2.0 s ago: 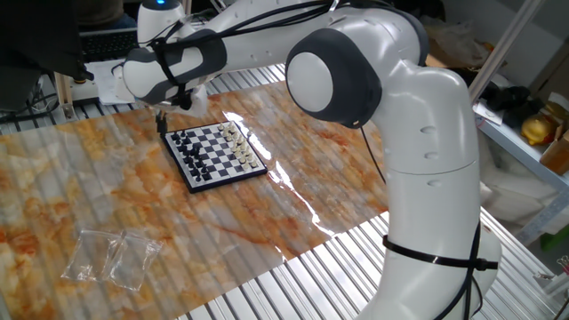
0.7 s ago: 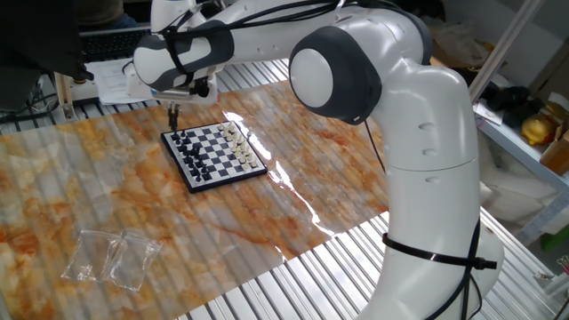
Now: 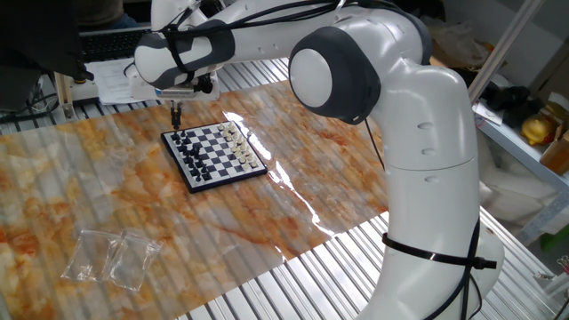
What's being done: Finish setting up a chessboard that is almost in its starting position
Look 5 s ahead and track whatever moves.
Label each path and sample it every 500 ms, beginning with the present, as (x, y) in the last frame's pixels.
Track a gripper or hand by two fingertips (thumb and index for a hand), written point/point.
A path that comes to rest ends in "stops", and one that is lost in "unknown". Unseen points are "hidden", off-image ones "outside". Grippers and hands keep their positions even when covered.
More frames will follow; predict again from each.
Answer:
black chess pawn: (176, 127) (176, 127) (176, 126) (176, 126) (176, 127) (179, 131) (184, 134) (187, 136) stops
gripper: (176, 124)/(176, 124) (177, 124)/(176, 124) (177, 125)/(176, 125) (176, 124)/(176, 124) (176, 124)/(176, 124) (178, 125)/(178, 125) (184, 130)/(183, 130) (187, 133)/(187, 133) (190, 136)/(190, 136) stops

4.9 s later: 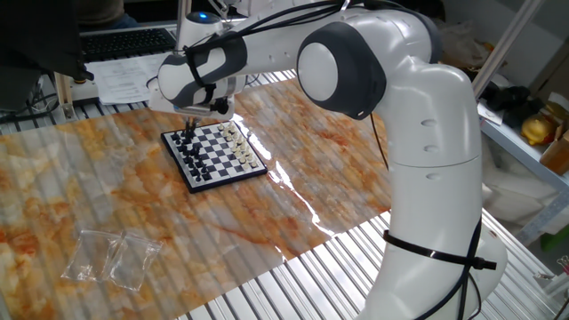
gripper: (189, 138)/(189, 138) (190, 139)/(190, 139) (190, 140)/(189, 140) (190, 142)/(190, 142) (190, 143)/(190, 142) (190, 142)/(190, 142) (189, 142)/(189, 142) (189, 142)/(189, 142) (189, 142)/(189, 142) (189, 142)/(189, 142) (206, 144)/(174, 140)

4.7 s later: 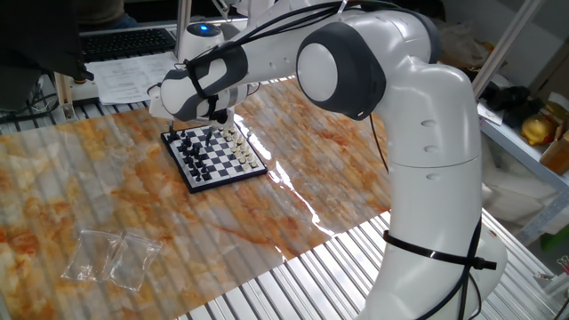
human hand: outside outside outside outside outside outside outside (163, 139)/(170, 140) (146, 138)/(154, 140) outside outside
gripper: (189, 142)/(189, 142) (207, 143)/(175, 139) (211, 129)/(178, 124) (210, 122)/(177, 116) (210, 120)/(176, 115) (210, 119)/(176, 114) (210, 119)/(176, 114) (210, 119)/(176, 114) (193, 110)/(193, 110) (204, 102)/(204, 102) (211, 97)/(211, 97)

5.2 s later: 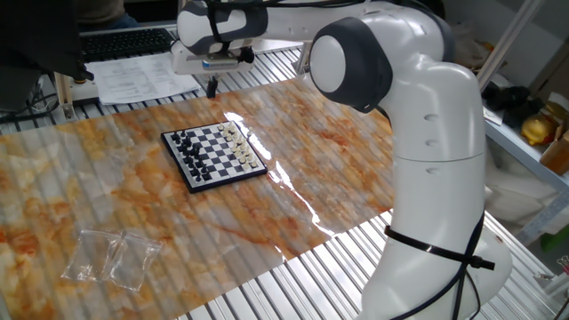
gripper: (211, 97)/(211, 97) (210, 97)/(210, 97) (210, 97)/(210, 97) (211, 97)/(211, 97) (219, 97)/(219, 97) (231, 103)/(231, 103) (240, 109)/(240, 109) stops

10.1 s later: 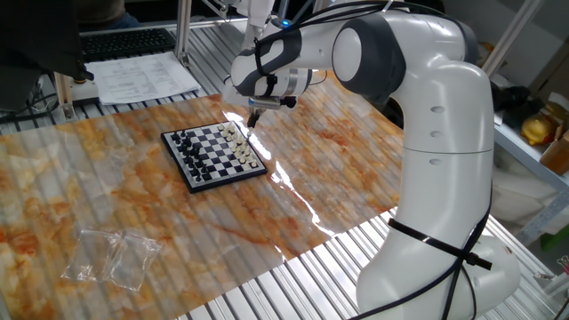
gripper: (250, 127)/(250, 127) (251, 127)/(251, 127) (251, 128)/(251, 128) (251, 128)/(251, 128) (251, 128)/(251, 128) (251, 128)/(251, 128) (265, 129)/(237, 126) stops

